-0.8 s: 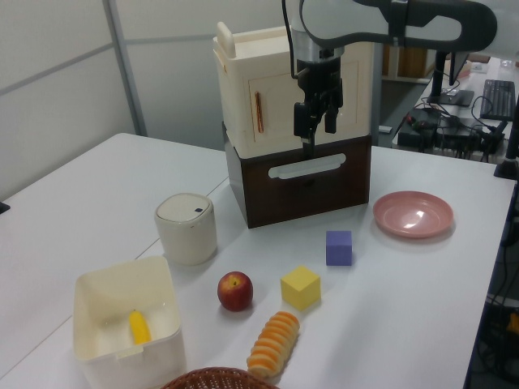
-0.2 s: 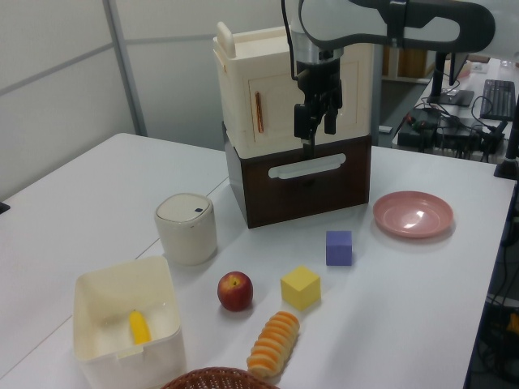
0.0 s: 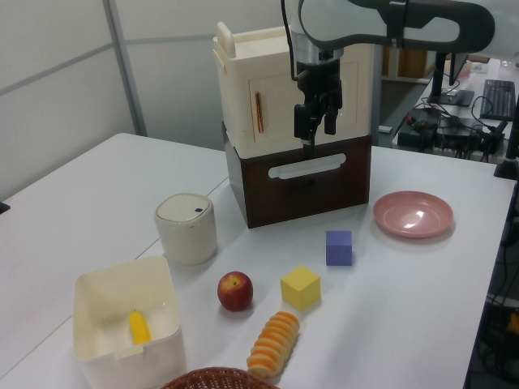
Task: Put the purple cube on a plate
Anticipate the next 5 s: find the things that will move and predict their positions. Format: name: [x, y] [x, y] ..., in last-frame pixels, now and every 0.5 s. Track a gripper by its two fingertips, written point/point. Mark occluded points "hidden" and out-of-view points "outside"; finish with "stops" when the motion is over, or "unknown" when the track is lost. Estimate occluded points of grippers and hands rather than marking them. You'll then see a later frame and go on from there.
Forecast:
gripper: [330, 134]/[310, 154] [343, 146]/[322, 165] [352, 166]/[331, 184] [349, 202]/[329, 221] [348, 220]/[334, 242] [345, 228]/[342, 250] [345, 236]/[344, 253] [354, 216]/[352, 233] [373, 202]/[371, 221] [356, 215]/[356, 237] [343, 238]/[343, 259]

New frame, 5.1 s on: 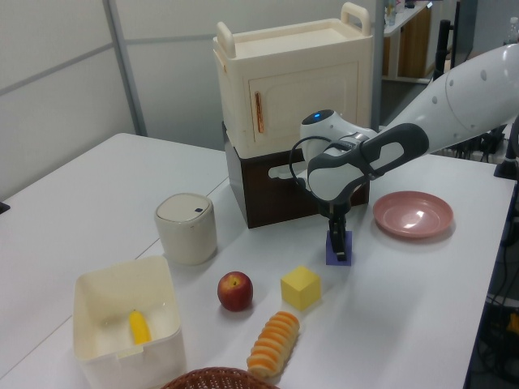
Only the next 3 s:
purple cube: [339, 248] [342, 240] [374, 213] [392, 211] [403, 210] stops
gripper: [343, 240]/[343, 259] [345, 234]/[344, 248] [381, 207]/[379, 220] [413, 196]/[412, 209] [410, 184]/[408, 203] [361, 186]/[350, 207] [322, 182]/[302, 204]

